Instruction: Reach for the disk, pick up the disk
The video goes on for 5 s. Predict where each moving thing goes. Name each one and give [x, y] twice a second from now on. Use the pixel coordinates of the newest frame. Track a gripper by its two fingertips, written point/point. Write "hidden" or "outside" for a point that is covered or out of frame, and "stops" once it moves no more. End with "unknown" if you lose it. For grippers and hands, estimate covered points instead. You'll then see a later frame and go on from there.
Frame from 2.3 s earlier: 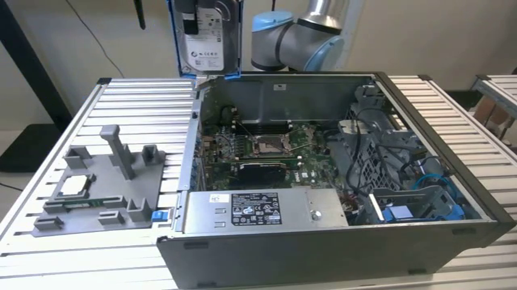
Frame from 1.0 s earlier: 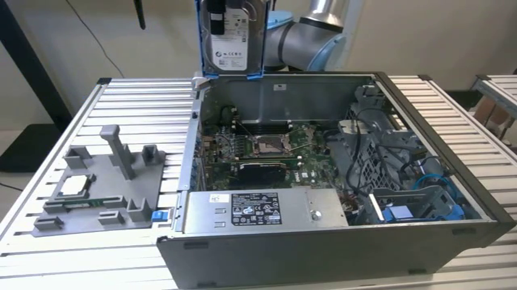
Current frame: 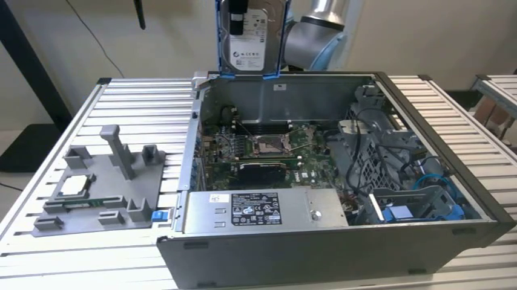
hard drive in blue caddy: [253, 31] [264, 31] [275, 31] [282, 31] [289, 31] [296, 31] [302, 31] [308, 31] [313, 31] [318, 31] [321, 31]
gripper: [247, 40]/[247, 40] [258, 40]/[258, 40] [267, 39]/[267, 39] [275, 39]/[275, 39] [283, 39]/[283, 39] [288, 39]/[288, 39] [293, 39]/[293, 39] [298, 39]/[298, 39] [303, 39]/[303, 39] [308, 39]/[308, 39] [312, 39]/[312, 39]

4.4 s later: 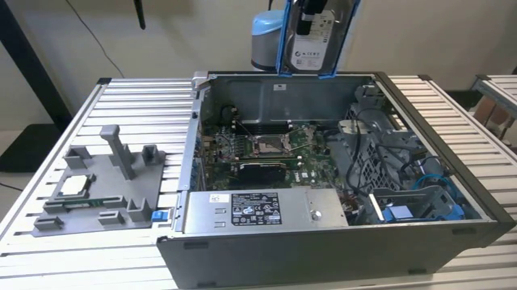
hard drive in blue caddy: [317, 31] [320, 31] [323, 31] [326, 31] [329, 31] [331, 31] [332, 31] [334, 33] [337, 35] [339, 38] [342, 40]
gripper: [307, 39]/[307, 39] [311, 39]/[311, 39] [315, 39]/[315, 39] [319, 39]/[319, 39] [320, 39]/[320, 39] [320, 39]/[320, 39] [320, 39]/[320, 39] [322, 41]/[322, 41] [325, 44]/[325, 44] [327, 47]/[327, 47] [330, 51]/[330, 51]

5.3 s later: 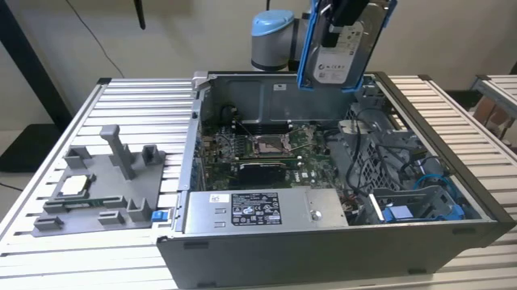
hard drive in blue caddy: [343, 42] [347, 46] [352, 50] [356, 55] [361, 59] [366, 64] [371, 70] [377, 77] [383, 83] [389, 90] [394, 98]
gripper: [332, 53]/[332, 53] [335, 58]/[335, 58] [338, 63]/[338, 63] [342, 68]/[342, 68] [346, 74]/[346, 74] [350, 80]/[350, 80] [354, 87]/[354, 87] [358, 94]/[358, 94] [363, 102]/[363, 102] [367, 110]/[367, 110] [371, 119]/[371, 119]

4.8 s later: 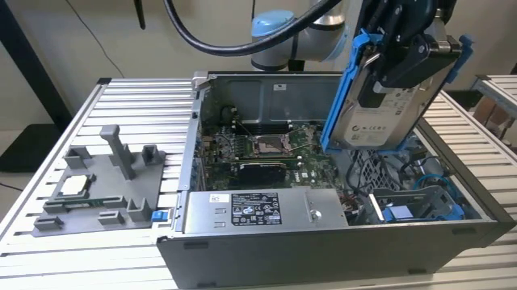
hard drive in blue caddy: [392, 95] [398, 103] [403, 108] [412, 111] [422, 112] [432, 114] [442, 116] [453, 118] [466, 123] [476, 127] [480, 129]
gripper: [370, 115]/[370, 115] [374, 123]/[374, 123] [377, 129]/[377, 129] [382, 133]/[382, 133] [384, 135]/[384, 135] [392, 135]/[392, 135] [404, 135]/[404, 135] [416, 137]/[416, 137] [429, 141]/[429, 141] [436, 145]/[436, 145] [441, 146]/[441, 146]

